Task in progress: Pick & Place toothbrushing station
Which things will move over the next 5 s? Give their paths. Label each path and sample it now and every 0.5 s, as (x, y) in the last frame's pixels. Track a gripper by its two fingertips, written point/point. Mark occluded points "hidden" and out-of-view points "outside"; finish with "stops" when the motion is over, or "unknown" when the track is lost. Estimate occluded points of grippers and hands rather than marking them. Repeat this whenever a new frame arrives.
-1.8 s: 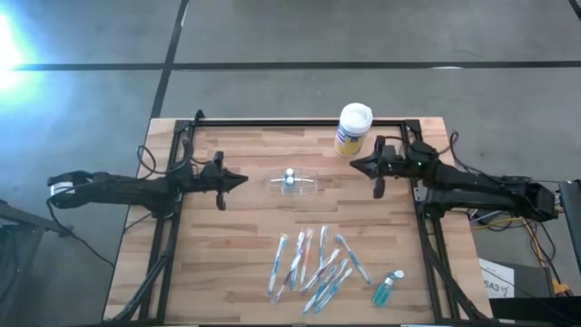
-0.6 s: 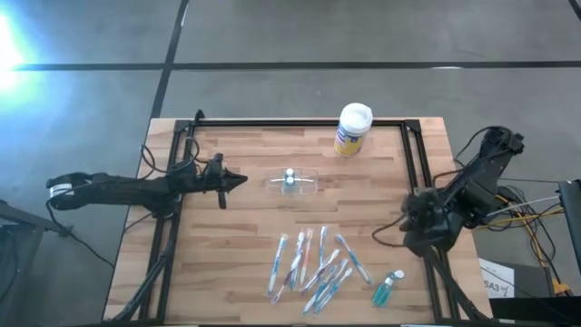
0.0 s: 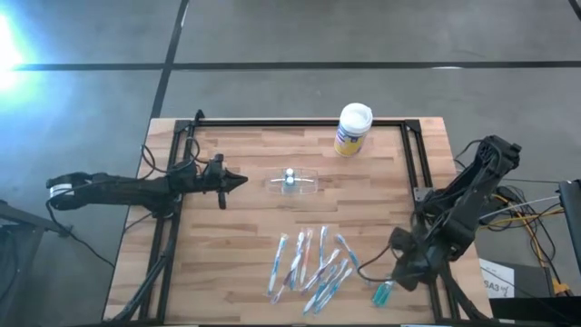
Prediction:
small teal mouthwash bottle: hidden hidden hidden hidden hidden hidden hidden hidden (317, 163) (303, 166) (300, 167)
robot's right gripper: (397, 271)/(401, 262) (394, 280)/(403, 269) (396, 284)/(404, 273) (396, 279)/(404, 268) (397, 279)/(403, 270) (398, 279)/(401, 274) (395, 262)/(397, 257) (366, 215)/(367, 209) (331, 173)/(331, 168) (312, 171)/(309, 166) (307, 167)/(305, 162)

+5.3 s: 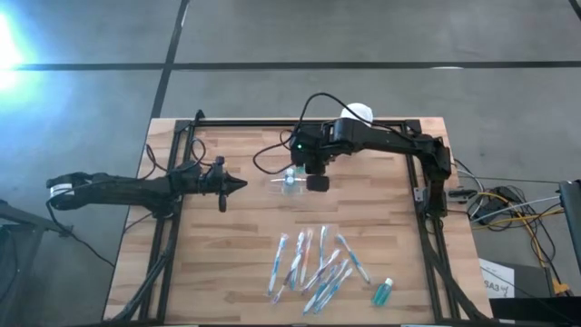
robot's right gripper: (306, 169)/(306, 164) (305, 169)/(307, 164) (303, 168)/(306, 165) (302, 166)/(307, 165) (301, 168)/(305, 167) (298, 172)/(303, 171) (301, 172)/(305, 171) (298, 170)/(305, 168) (297, 168)/(306, 164) (326, 140)/(333, 132) (329, 176)/(329, 175)

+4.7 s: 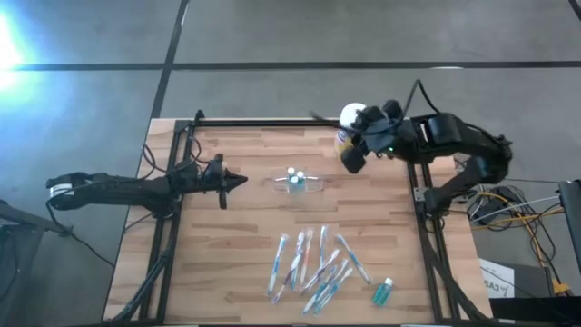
robot's right gripper: (345, 133)/(349, 128) (335, 177)/(335, 177) (357, 165)/(357, 165) (356, 176)/(356, 176) (348, 184)/(348, 184) (348, 221)/(348, 221) (367, 268)/(368, 267) (366, 290)/(377, 284) (373, 301)/(388, 296) (377, 303)/(392, 298) (389, 311)/(395, 307)

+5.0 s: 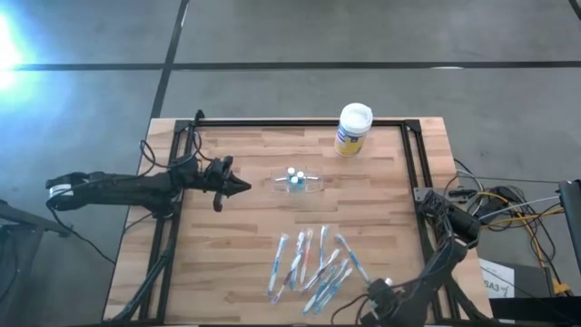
small teal mouthwash bottle: (383, 292) hidden hidden (380, 293) hidden hidden hidden hidden (344, 247) (309, 227) (292, 217)
robot's right gripper: (389, 311)/(395, 307) (392, 297)/(393, 296) (379, 272)/(380, 271) (378, 278)/(379, 277) (373, 289)/(382, 285) (369, 297)/(382, 292) (374, 298)/(381, 293) (371, 279)/(375, 275) (344, 250)/(346, 247) (307, 225)/(308, 222) (287, 213)/(288, 209)

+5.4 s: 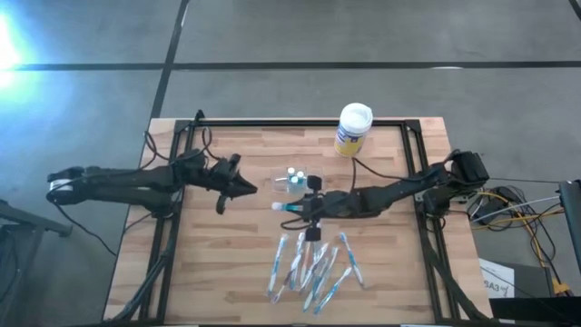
robot's left gripper: (258, 188)/(257, 190) (265, 180)/(266, 190) (264, 181)/(264, 184) (246, 182)/(246, 184) (244, 187)/(244, 189) (243, 192)/(243, 194) stops
robot's right gripper: (287, 208)/(287, 205) (297, 202)/(297, 202) (300, 208)/(300, 207) (291, 215)/(294, 208) (281, 216)/(287, 207) (282, 224)/(288, 215) (283, 222)/(287, 214) (279, 219)/(283, 211) (278, 215)/(280, 211) (277, 218)/(278, 216) (277, 217)/(277, 217)

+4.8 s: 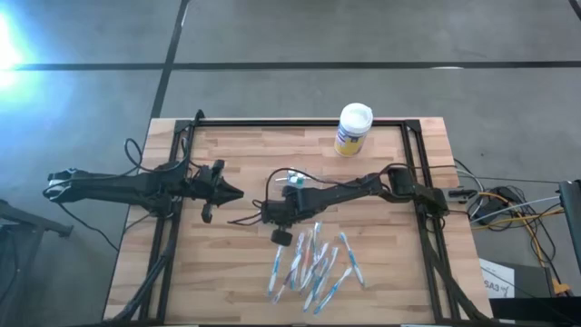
small teal mouthwash bottle: hidden hidden hidden (272, 212) (272, 213) (272, 214) (271, 214) (270, 213) (271, 218) (273, 226) (273, 231)
robot's right gripper: (278, 218)/(278, 218) (273, 226)/(272, 223) (275, 222)/(270, 209) (276, 219)/(272, 207) (276, 219)/(273, 211) (274, 218)/(273, 217) (266, 219)/(266, 218) (258, 205)/(258, 205) (268, 211)/(268, 211) (271, 225)/(270, 225) (270, 218)/(270, 218)

